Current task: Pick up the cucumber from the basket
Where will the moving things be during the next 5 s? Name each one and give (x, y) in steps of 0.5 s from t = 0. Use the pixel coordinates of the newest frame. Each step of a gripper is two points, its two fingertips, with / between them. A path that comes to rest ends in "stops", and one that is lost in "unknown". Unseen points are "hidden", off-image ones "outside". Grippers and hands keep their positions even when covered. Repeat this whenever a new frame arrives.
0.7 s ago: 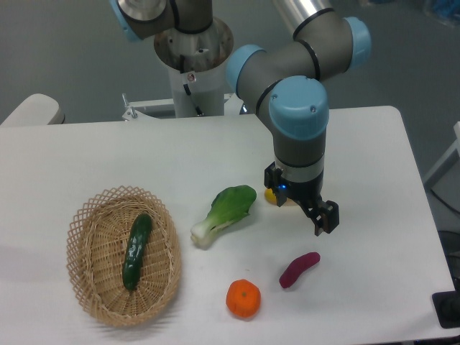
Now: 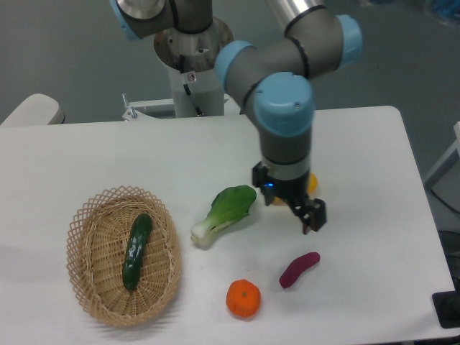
dark green cucumber: (136, 251) (136, 251) (136, 251) (136, 251) (136, 251) (136, 251) (135, 251) (144, 251) (162, 253) (180, 254) (260, 223)
gripper: (311, 231)/(276, 204) (237, 229)/(194, 217) (185, 229)/(141, 229) (173, 237)/(132, 235) (155, 247)/(116, 242) (152, 248)/(115, 241) (150, 250)/(116, 243) (139, 251)/(129, 249) (140, 256)/(131, 253) (184, 253)/(173, 250) (283, 219)/(272, 215)

